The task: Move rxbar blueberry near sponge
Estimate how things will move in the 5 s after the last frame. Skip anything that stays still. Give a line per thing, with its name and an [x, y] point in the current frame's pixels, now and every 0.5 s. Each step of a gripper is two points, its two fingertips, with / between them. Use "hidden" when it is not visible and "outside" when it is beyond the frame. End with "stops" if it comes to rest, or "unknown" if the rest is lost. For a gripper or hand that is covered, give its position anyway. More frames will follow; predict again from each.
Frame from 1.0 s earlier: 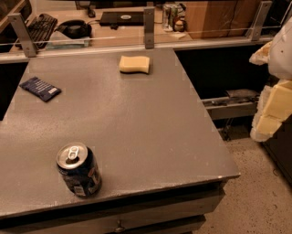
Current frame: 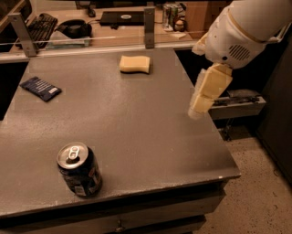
dark blue rxbar blueberry bar: [41, 89] [41, 89] [41, 89] [41, 89] [41, 89] [41, 89] [41, 89] [41, 89] [41, 89] [39, 90] [33, 93]
robot gripper with yellow fingers: [193, 116]/[194, 50] [139, 95]/[143, 36] [104, 81]/[110, 25] [99, 81]/[106, 24] [68, 82]/[78, 30] [31, 86]/[44, 42] [20, 96]/[35, 57] [21, 106]/[36, 69] [23, 110]/[39, 74] [27, 104]/[37, 83] [30, 99]/[34, 91]

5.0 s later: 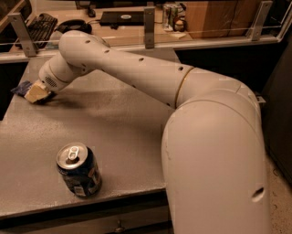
dark blue rxbar blueberry bar: [33, 93] [51, 86] [70, 80] [89, 75] [111, 74] [120, 77] [127, 79] [134, 80] [141, 82] [141, 84] [141, 86]
robot gripper with yellow fingers: [30, 99]/[34, 91] [49, 92]/[53, 84] [69, 85]/[72, 78] [89, 80]/[92, 73] [110, 79]/[113, 72] [118, 81]/[121, 74] [125, 84]/[127, 76] [132, 86]/[133, 78] [138, 88]/[140, 80] [135, 91]/[138, 76] [131, 95]/[137, 72]

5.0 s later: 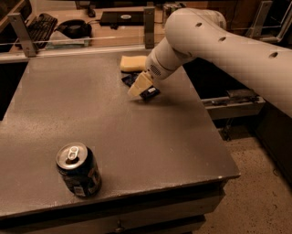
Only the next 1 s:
robot gripper with yellow fingers: [131, 95]/[137, 72] [141, 90]/[148, 58] [165, 78]/[170, 48]

